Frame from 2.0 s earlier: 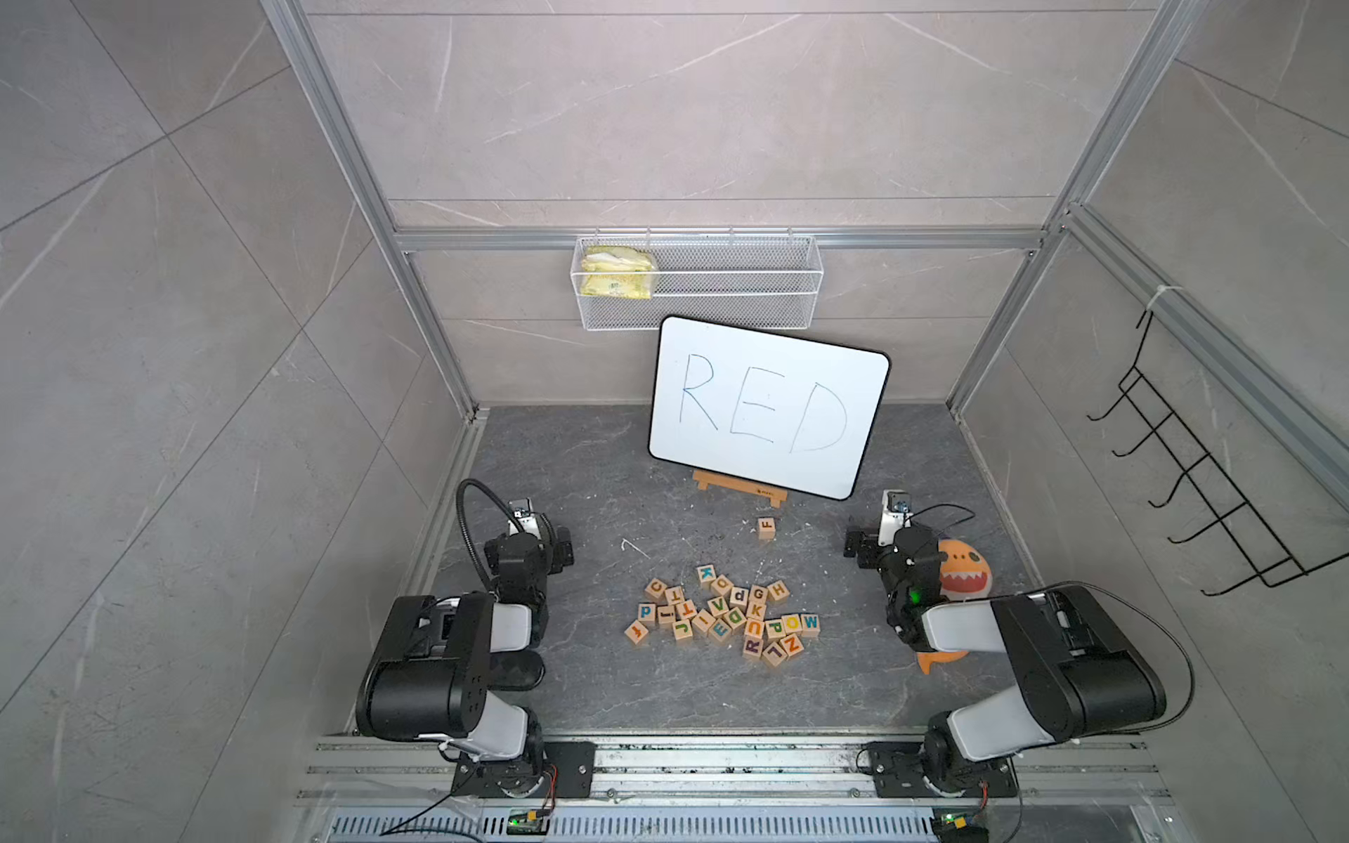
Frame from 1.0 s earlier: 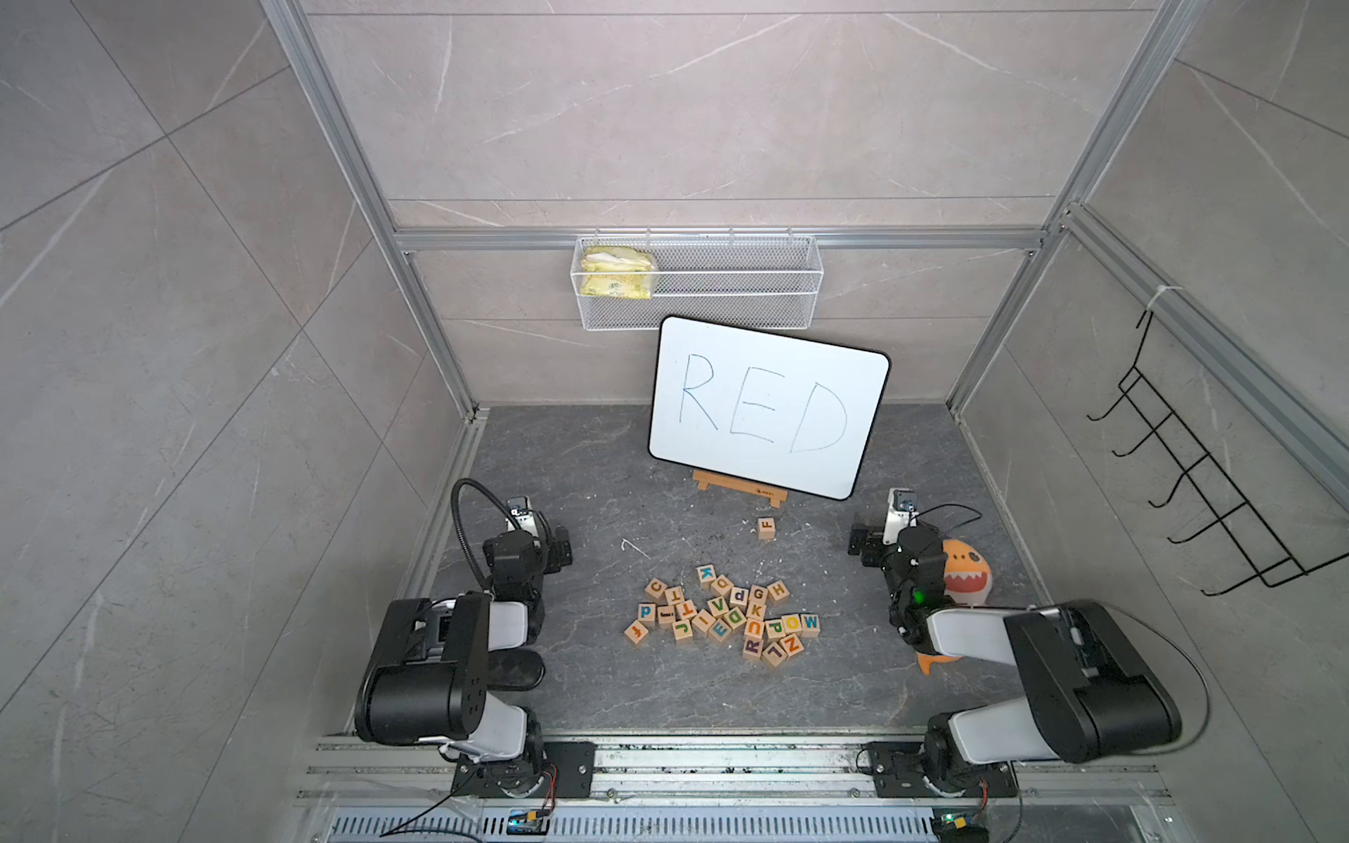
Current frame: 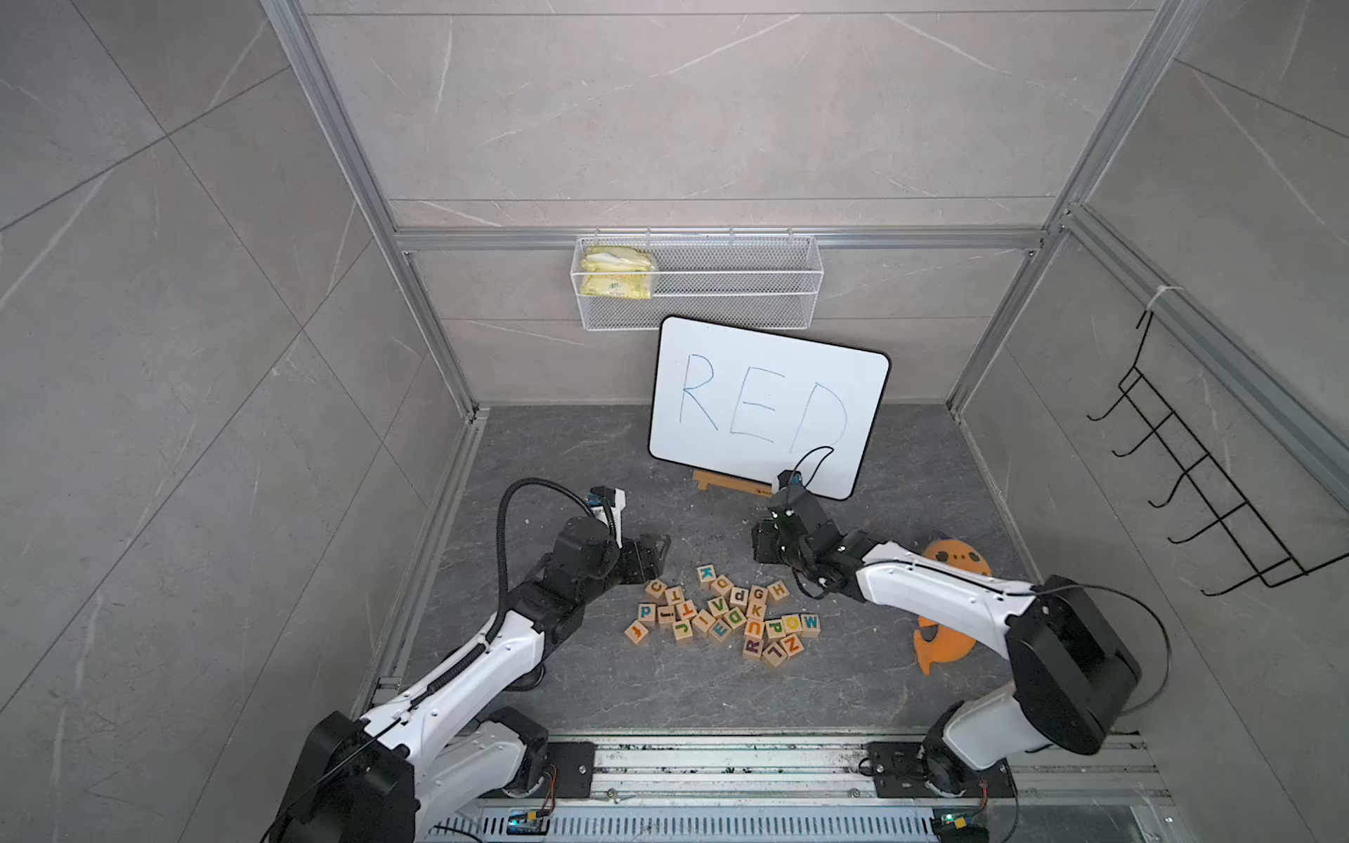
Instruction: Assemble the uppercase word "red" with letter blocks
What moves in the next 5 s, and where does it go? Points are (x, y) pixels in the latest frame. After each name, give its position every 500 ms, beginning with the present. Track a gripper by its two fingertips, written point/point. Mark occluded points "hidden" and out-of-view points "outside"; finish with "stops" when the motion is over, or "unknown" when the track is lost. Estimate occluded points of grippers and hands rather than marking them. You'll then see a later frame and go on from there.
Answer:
wooden block with reddish letter: (765, 527) hidden hidden hidden hidden hidden hidden (890, 575) stops
robot's left gripper: (632, 541)/(667, 538) (617, 563)/(653, 556) (615, 568)/(651, 561) (612, 574)/(648, 567) (612, 576)/(648, 568) (614, 580)/(649, 572) (614, 592)/(649, 585) stops
robot's right gripper: (752, 530)/(769, 531) (738, 513)/(747, 515) (750, 516)/(760, 519) (790, 532)/(799, 537) (859, 564)/(867, 572) (832, 558)/(845, 564) (814, 579)/(828, 581) (793, 597)/(808, 595) (756, 639)/(774, 628) (742, 652)/(759, 639) (738, 652)/(754, 640)

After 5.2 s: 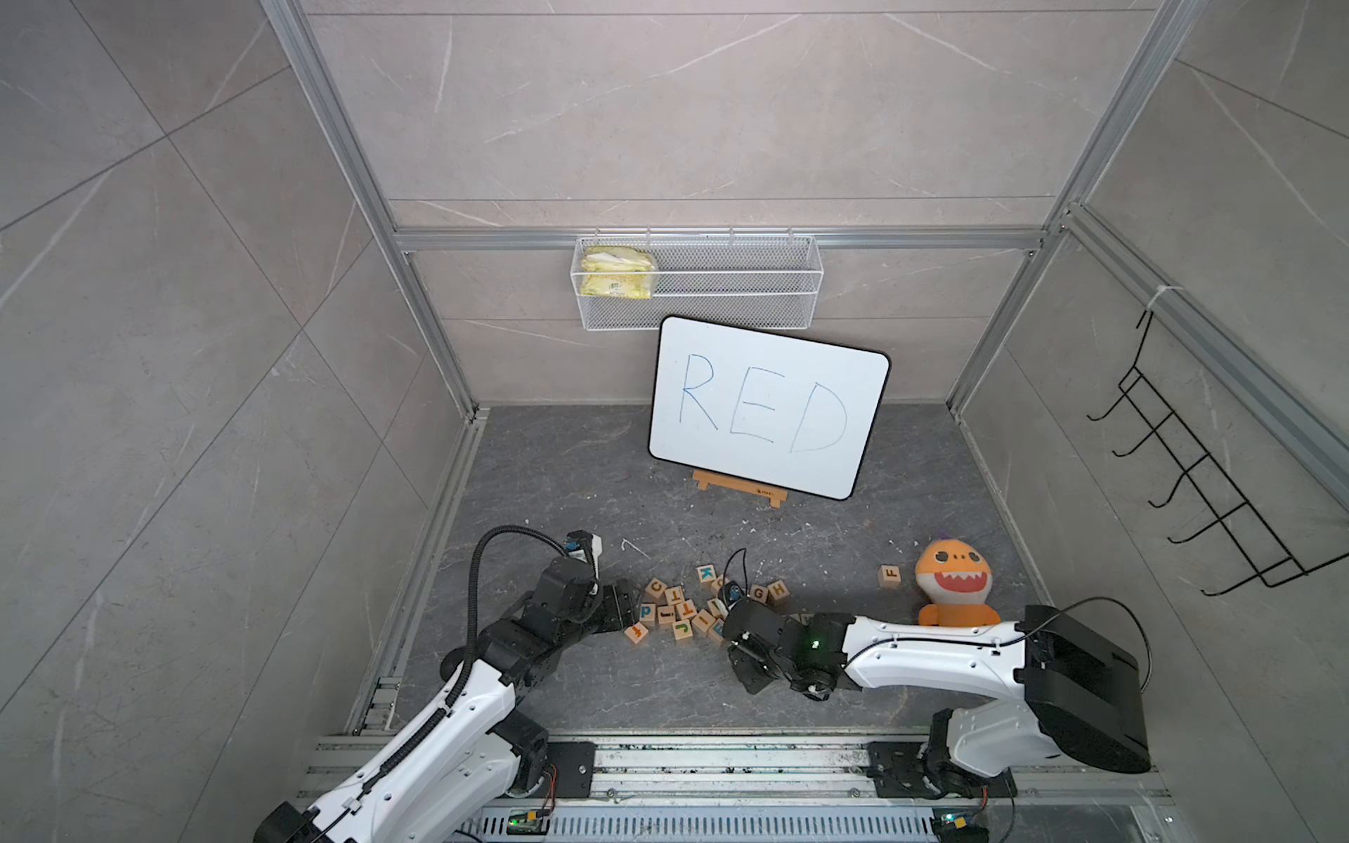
robot's left gripper: (607, 595)/(643, 590) (606, 594)/(642, 588) (605, 594)/(642, 588) (605, 594)/(641, 588) (601, 593)/(638, 588) (598, 593)/(636, 587) (597, 592)/(634, 586) (588, 584)/(626, 575) stops
robot's right gripper: (731, 659)/(747, 647) (723, 673)/(748, 652) (723, 664)/(739, 643) (722, 668)/(735, 651) (717, 668)/(731, 651) (711, 664)/(725, 647) (717, 663)/(728, 652) (674, 531)/(690, 529) (679, 522)/(693, 522) stops

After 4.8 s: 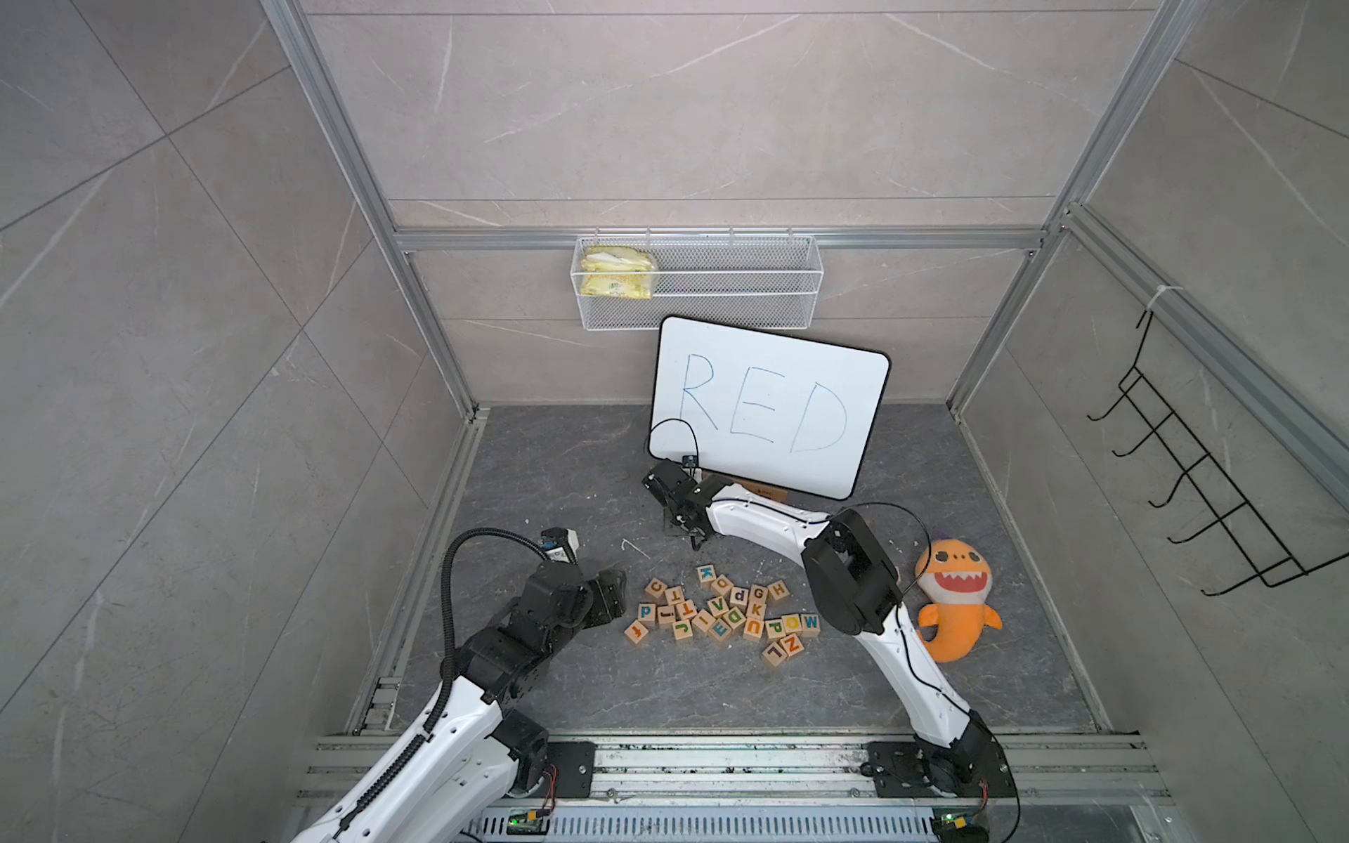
robot's left gripper: (583, 586)/(623, 576) (583, 587)/(623, 577) (582, 591)/(622, 581) (583, 593)/(624, 584) (613, 550)/(655, 548) (615, 573)/(656, 575) (617, 578)/(657, 580) (603, 571)/(646, 574) stops
robot's right gripper: (683, 518)/(695, 518) (682, 519)/(695, 519) (677, 522)/(700, 521) (696, 528)/(721, 526) (754, 546)/(776, 544) (752, 618)/(771, 609) (723, 664)/(743, 651) (715, 663)/(735, 650) (714, 644)/(733, 633) (703, 631)/(720, 621) (707, 632)/(722, 622)

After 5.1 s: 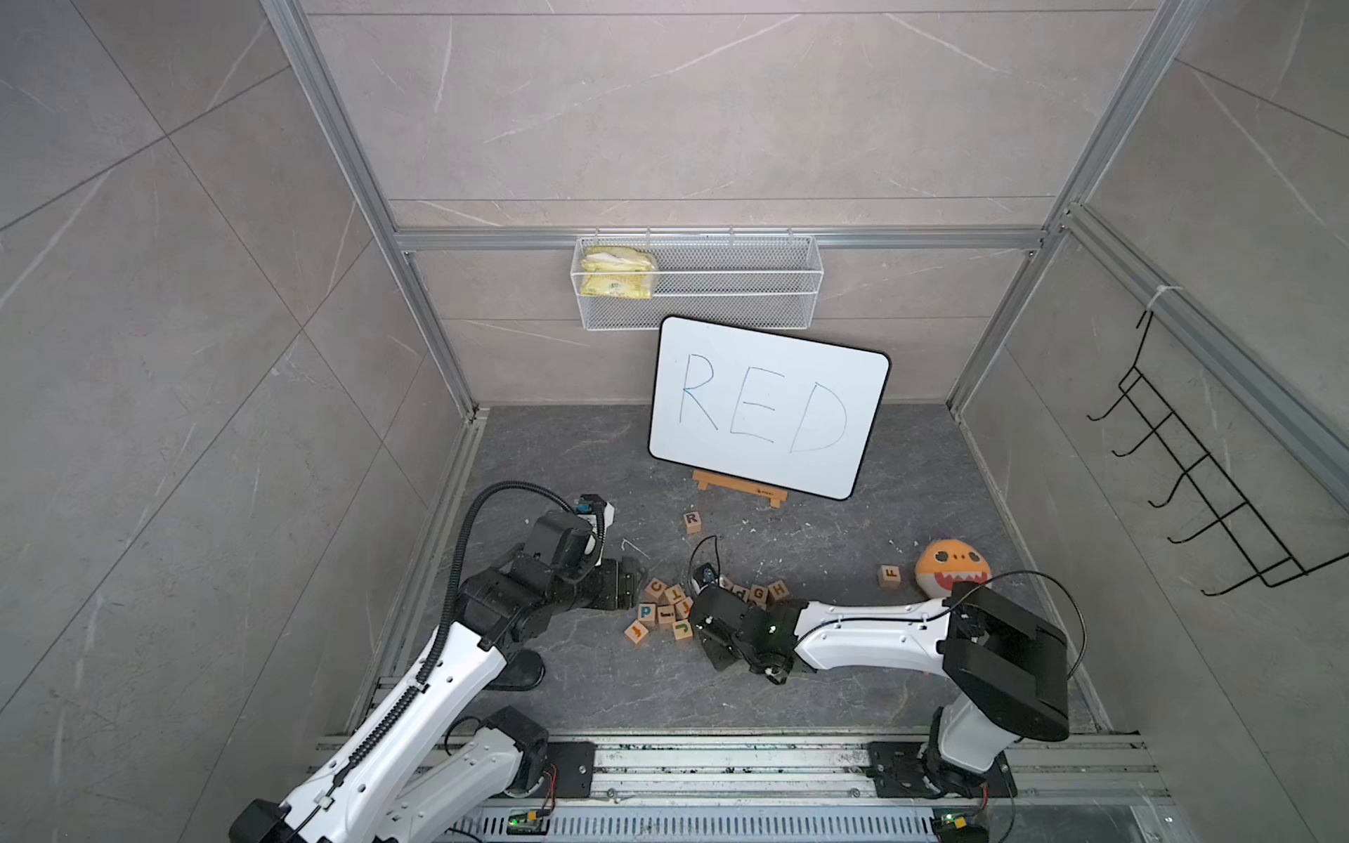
robot's right gripper: (707, 632)/(722, 622) (704, 633)/(718, 624) (707, 636)/(719, 628) (713, 593)/(727, 586) (705, 534)/(718, 530) (710, 522)/(723, 518) stops

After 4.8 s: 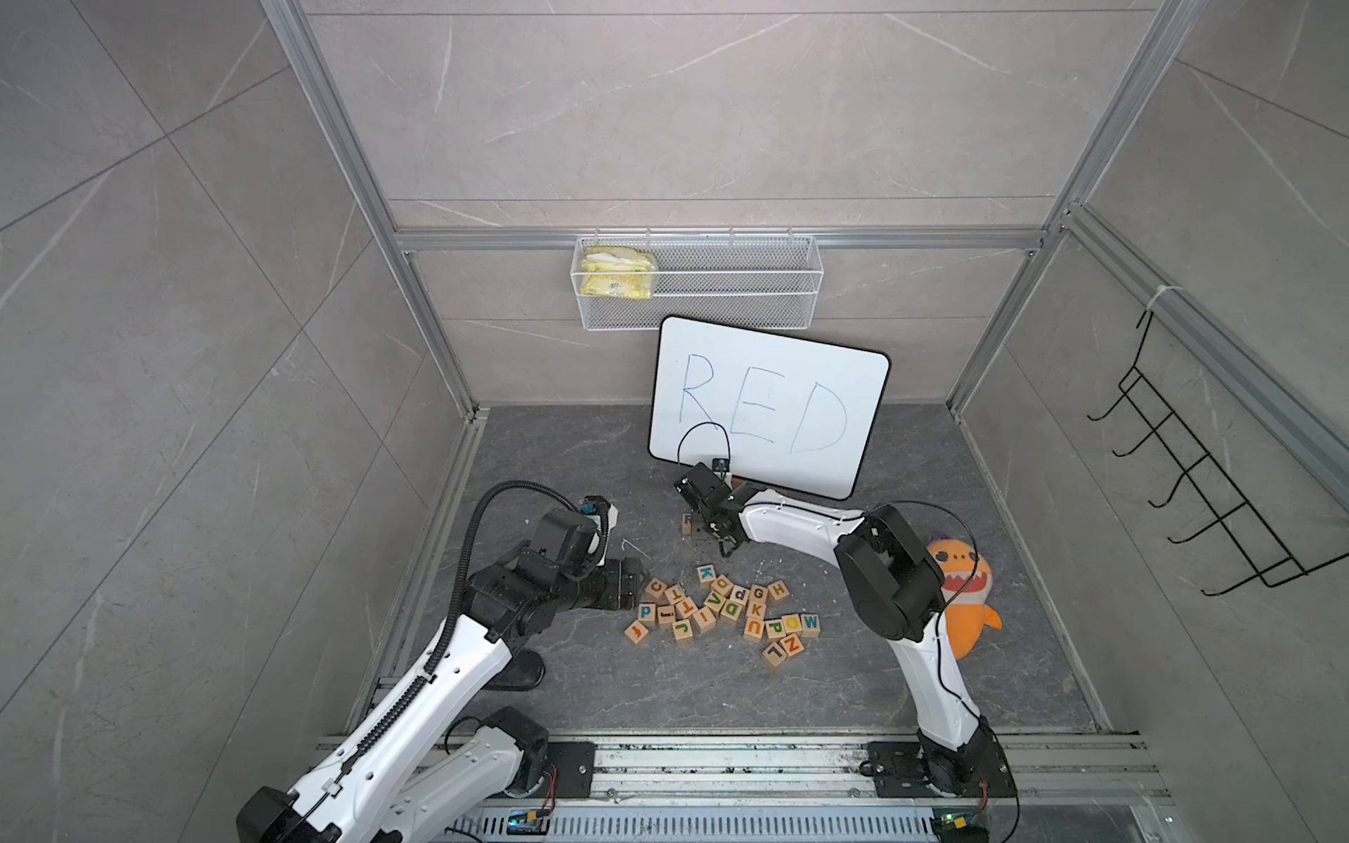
robot's right gripper: (706, 521)/(723, 521) (703, 522)/(721, 522) (703, 523)/(718, 523) (700, 525)/(719, 525) (704, 529)/(724, 529) (733, 530)/(751, 530) (782, 566)/(800, 567) (799, 584)/(817, 587) (797, 586)/(815, 588) (785, 589)/(802, 590) (783, 599)/(801, 598)

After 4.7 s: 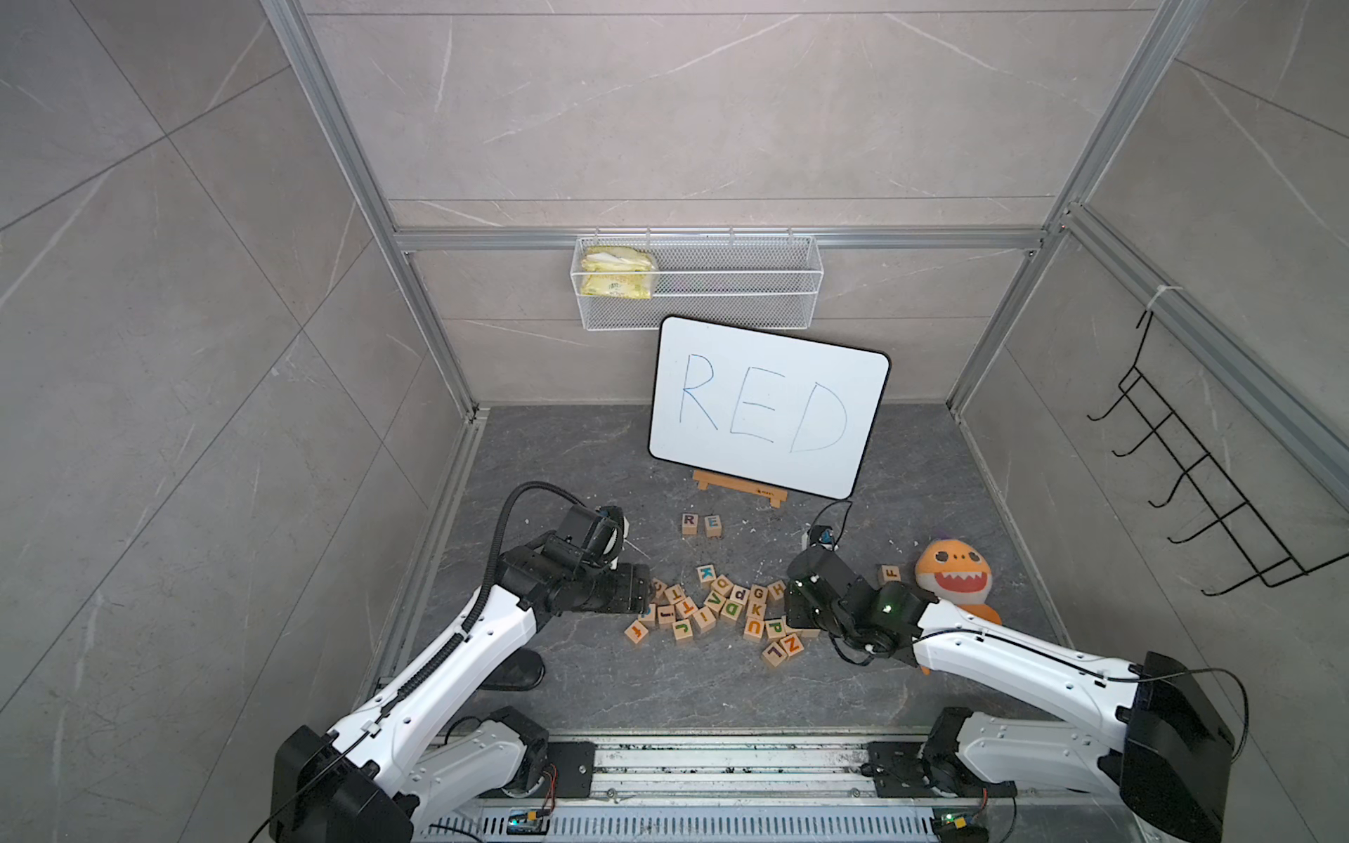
robot's right gripper: (784, 593)/(801, 594) (768, 610)/(788, 607) (722, 609)/(744, 609) (719, 603)/(741, 605) (723, 602)/(743, 605) (722, 605)/(742, 608) (723, 608)/(738, 609) (717, 626)/(732, 623) (702, 674)/(721, 661) (713, 679)/(727, 670) (722, 680)/(728, 677)

